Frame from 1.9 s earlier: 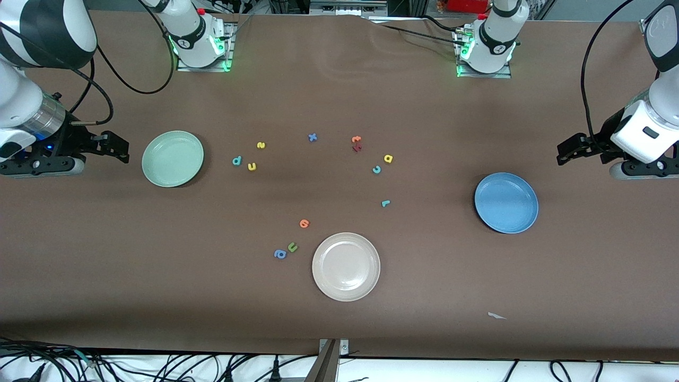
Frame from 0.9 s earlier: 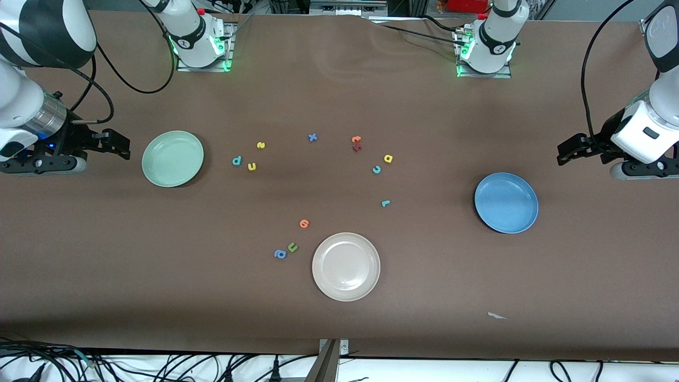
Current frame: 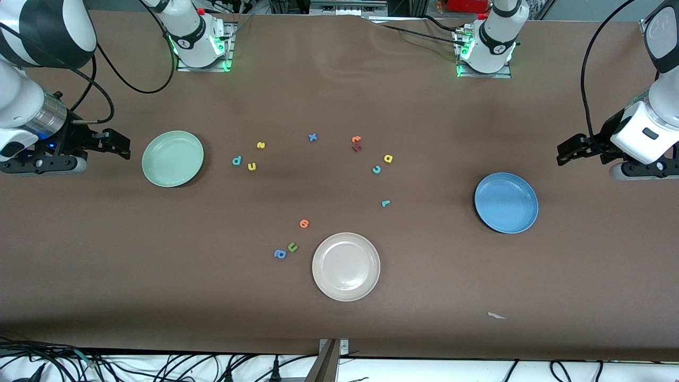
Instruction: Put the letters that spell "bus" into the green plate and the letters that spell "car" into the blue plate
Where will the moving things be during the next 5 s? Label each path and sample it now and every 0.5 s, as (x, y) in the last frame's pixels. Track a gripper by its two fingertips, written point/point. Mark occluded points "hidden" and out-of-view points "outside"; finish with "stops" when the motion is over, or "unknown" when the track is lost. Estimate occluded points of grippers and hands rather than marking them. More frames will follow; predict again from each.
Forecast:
robot's left gripper: (559, 161)/(599, 160) (559, 161)/(599, 160) (559, 161)/(599, 160) (559, 161)/(599, 160) (559, 162)/(599, 160) (559, 162)/(599, 160) (559, 162)/(599, 160) (558, 162)/(598, 160) (542, 161)/(581, 161) (481, 165)/(515, 167) (413, 155)/(442, 157)
robot's right gripper: (88, 158)/(127, 156) (89, 158)/(128, 156) (89, 158)/(128, 156) (89, 158)/(128, 156) (89, 158)/(128, 156) (89, 158)/(128, 156) (89, 157)/(128, 156) (90, 156)/(128, 155) (91, 155)/(130, 154) (130, 151)/(166, 155) (189, 154)/(219, 161)

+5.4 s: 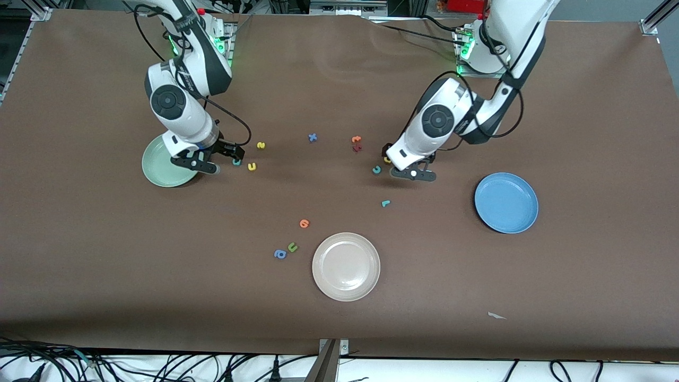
teal letter b: (237, 160) (237, 160) (237, 160) (237, 160) hidden hidden hidden hidden (163, 162) stops
robot's left gripper: (389, 158)/(416, 161) (379, 154)/(405, 159) (375, 153)/(400, 159) (375, 154)/(399, 159) (377, 153)/(397, 158) (380, 155)/(394, 158) (382, 155)/(392, 157) (383, 156)/(390, 157) (384, 157)/(391, 158) (415, 168)/(423, 169) (475, 183)/(484, 184)
robot's right gripper: (211, 152)/(237, 158) (222, 157)/(245, 163) (228, 159)/(243, 162) (231, 159)/(241, 162) (228, 156)/(235, 158) (182, 150)/(190, 152) (157, 155)/(165, 156) (153, 157)/(165, 158) (151, 155)/(177, 159) (204, 150)/(230, 154) (234, 155)/(260, 155)

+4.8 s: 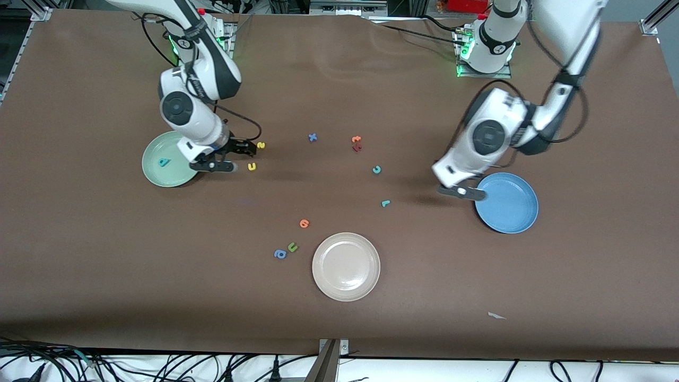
yellow letter u: (251, 167) (251, 167) (251, 167) (251, 167) (251, 167) (246, 167) (207, 162) hidden hidden (173, 149) (173, 149)
yellow letter a: hidden (511, 191) (494, 206) hidden (487, 210) stops
robot's left gripper: (446, 175)/(454, 176) (505, 186)/(514, 187) (497, 196)/(516, 198) (457, 195)/(485, 195) (393, 192)/(420, 187) (377, 200)/(403, 194) (376, 201)/(402, 195) (377, 200)/(400, 194) (375, 200)/(394, 196) stops
robot's right gripper: (224, 153)/(250, 154) (236, 159)/(261, 159) (238, 163)/(258, 162) (239, 165)/(257, 163) (243, 165)/(255, 164) (245, 165)/(252, 165) (205, 159)/(213, 160) (166, 147)/(173, 147) (166, 142)/(173, 142) (153, 142)/(178, 143) (184, 139)/(211, 143)

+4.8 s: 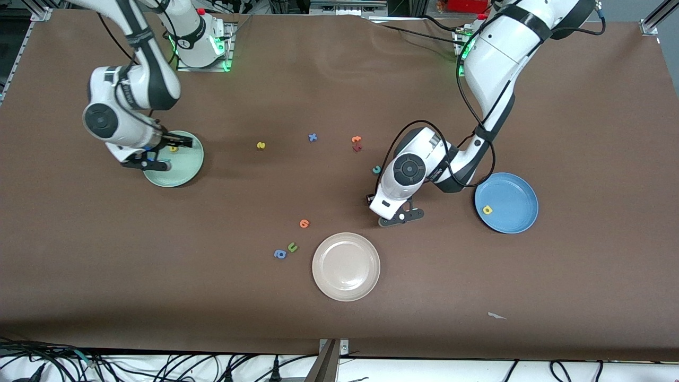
yellow letter s: (261, 145) (261, 145) (261, 145) (261, 145) (261, 145) (260, 145) (256, 144) hidden hidden (184, 157) (184, 157)
robot's left gripper: (377, 202)/(390, 199) (378, 202)/(389, 199) (379, 202)/(389, 200) (380, 202)/(388, 200) (392, 207)/(400, 205) (452, 198)/(461, 198) (490, 200)/(499, 201) (500, 201)/(510, 203) (475, 197)/(502, 199) (403, 179)/(429, 175) (367, 168)/(392, 160)
robot's right gripper: (160, 141)/(187, 144) (216, 135)/(241, 142) (244, 137)/(267, 146) (248, 139)/(269, 147) (249, 140)/(268, 146) (253, 142)/(265, 145) (255, 142)/(262, 144) (225, 139)/(232, 141) (180, 150)/(187, 151) (178, 153)/(188, 154) (157, 151)/(184, 154)

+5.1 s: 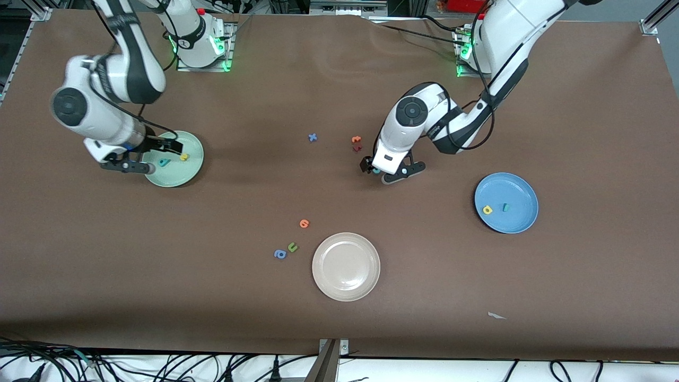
teal letter c: (377, 170) hidden hidden hidden hidden hidden hidden hidden hidden hidden (500, 204)
robot's left gripper: (368, 170)/(392, 161) (367, 173)/(391, 163) (364, 171)/(385, 163) (369, 174)/(382, 169) (371, 173)/(381, 170) (373, 173)/(380, 170) (385, 179)/(392, 176) (444, 196)/(453, 194) (482, 201)/(491, 200) (496, 200)/(512, 202) (498, 200)/(528, 203)
robot's right gripper: (151, 149)/(179, 152) (103, 141)/(137, 145) (76, 134)/(114, 140) (74, 140)/(112, 146) stops

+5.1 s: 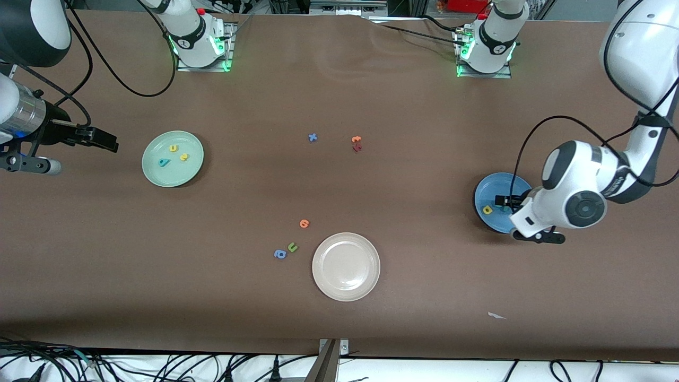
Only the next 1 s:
robot's left gripper: (501, 200)/(532, 202) (522, 188)/(555, 187) (556, 164)/(596, 162)

